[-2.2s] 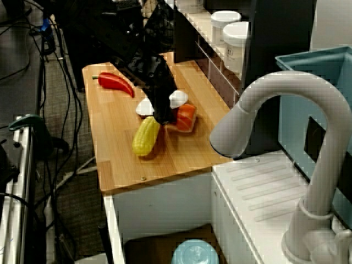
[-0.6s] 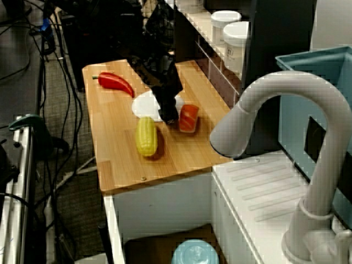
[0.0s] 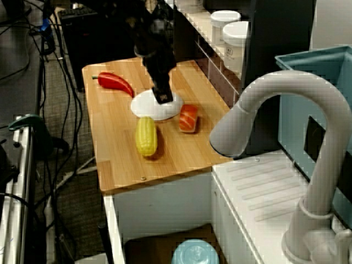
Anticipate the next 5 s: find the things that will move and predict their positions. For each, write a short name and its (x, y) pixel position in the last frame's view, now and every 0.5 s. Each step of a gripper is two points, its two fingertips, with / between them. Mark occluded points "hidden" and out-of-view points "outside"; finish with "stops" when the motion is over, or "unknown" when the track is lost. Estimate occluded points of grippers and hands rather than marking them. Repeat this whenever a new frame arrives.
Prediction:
salmon sushi toy: (189, 118) (189, 118) (189, 118) (189, 118) (189, 118) (189, 118) (189, 118) (193, 118) (195, 118) (193, 119) (185, 112)
black robot gripper: (165, 102)/(171, 73) (160, 87)/(169, 66) (162, 87)/(182, 73) (161, 96)/(188, 84) (160, 109)/(186, 97) (165, 114)/(191, 101) (173, 115)/(199, 102) (180, 119)/(204, 105) (183, 123)/(205, 108) (181, 128)/(199, 112) (174, 121)/(191, 106)

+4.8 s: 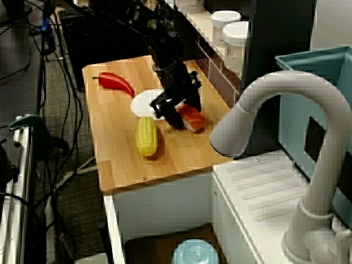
salmon sushi toy: (190, 118) (177, 102) (165, 79) (150, 56) (138, 47) (136, 47) (135, 48) (134, 49) (132, 55) (130, 61) (129, 63)
black robot gripper: (179, 128)/(196, 112) (166, 111)/(183, 95) (154, 89)/(169, 73) (139, 67)/(152, 52) (128, 58)/(140, 43) (127, 58)/(138, 42) (126, 58)/(136, 43) (125, 59)/(135, 44) (125, 63)/(134, 48) stops

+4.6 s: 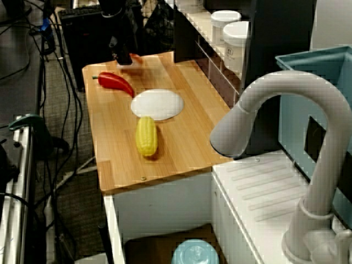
black robot gripper: (125, 65)/(135, 50) (125, 62)/(135, 47) (122, 62)/(133, 46) (116, 64)/(128, 47) (112, 69)/(124, 52) (109, 77)/(119, 60) (109, 78)/(119, 61) (108, 81)/(117, 63) (108, 87)/(117, 69) (110, 89)/(118, 74) (110, 86)/(118, 72)

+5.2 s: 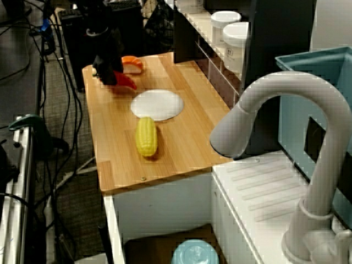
red chili pepper: (117, 78) (131, 72) (146, 66) (168, 73) (171, 90) (172, 104) (175, 117) (176, 123) stops
black robot gripper: (110, 84)/(118, 71) (123, 79)/(133, 65) (137, 74)/(149, 60) (158, 81)/(169, 67) (160, 98)/(173, 83) (162, 112)/(174, 97) (164, 125)/(177, 110) (163, 125)/(176, 109) (160, 113)/(173, 95) (154, 104)/(168, 85) (142, 105)/(160, 88)

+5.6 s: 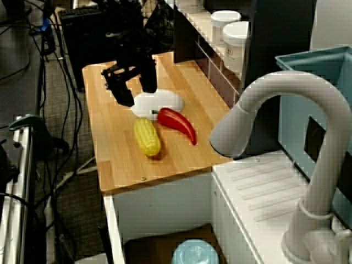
yellow corn cob: (147, 137) (147, 137) (147, 137) (148, 139) (149, 140) (145, 136) (143, 96) (142, 60) (143, 62) (146, 74) (156, 95)
black robot gripper: (128, 106)/(150, 92) (128, 116)/(152, 102) (129, 127)/(155, 113) (130, 137)/(154, 121) (132, 147)/(153, 129) (129, 146)/(148, 127) (126, 106)/(144, 87) (125, 71)/(139, 52) (128, 73)/(140, 54) (132, 85)/(142, 65) (142, 106)/(151, 87)

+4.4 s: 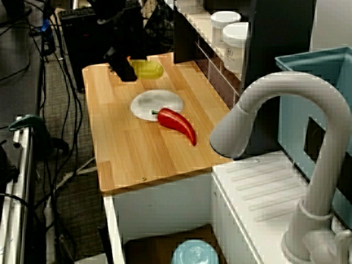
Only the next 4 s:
yellow corn cob: (144, 69) (154, 91) (156, 96) (154, 95) (153, 95) stops
black robot gripper: (130, 80)/(141, 61) (140, 101)/(149, 83) (139, 106)/(150, 86) (135, 100)/(147, 82) (130, 87)/(142, 70) (125, 74)/(137, 57) (122, 66)/(134, 48) (123, 64)/(133, 47) (124, 63)/(133, 46)

